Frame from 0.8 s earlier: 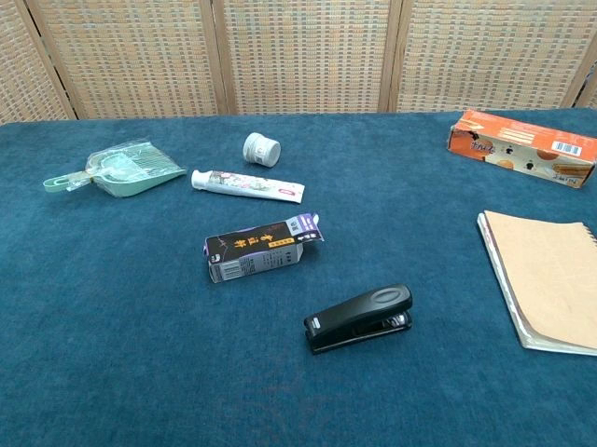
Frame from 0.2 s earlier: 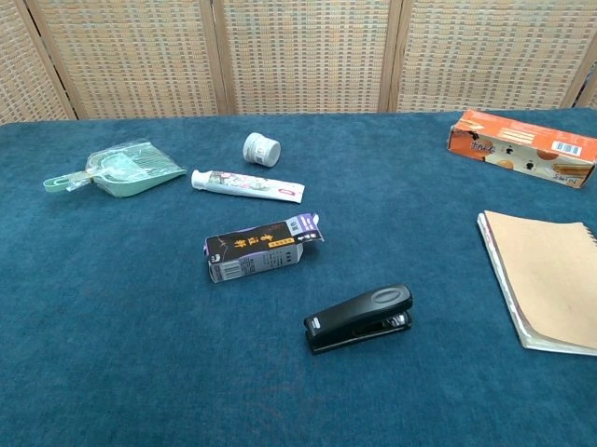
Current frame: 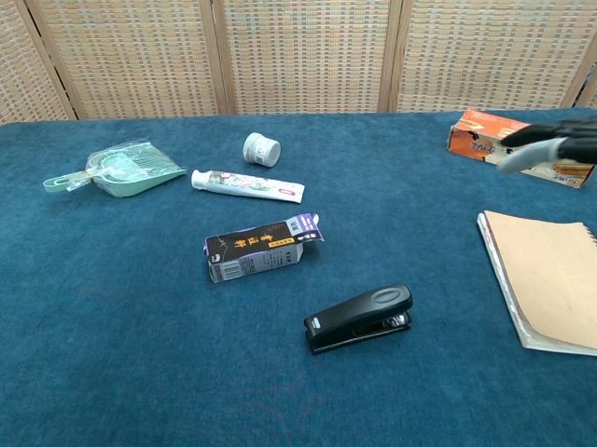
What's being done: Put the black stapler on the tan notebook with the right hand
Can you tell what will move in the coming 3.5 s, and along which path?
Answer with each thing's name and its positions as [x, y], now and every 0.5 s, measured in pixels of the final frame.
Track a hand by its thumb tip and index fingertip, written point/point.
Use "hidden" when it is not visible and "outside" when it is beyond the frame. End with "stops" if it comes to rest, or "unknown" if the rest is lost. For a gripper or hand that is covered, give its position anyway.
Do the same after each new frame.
black stapler: [358, 318] [358, 318] [360, 320] [375, 272] [464, 230] [549, 237] [571, 249] [571, 251]
right robot hand: [595, 237]/[499, 169] [412, 352]/[297, 273] [369, 349]/[315, 311] [362, 299]/[333, 275] [449, 255]/[422, 232] [541, 261]/[513, 241] [585, 271]/[519, 225] outside

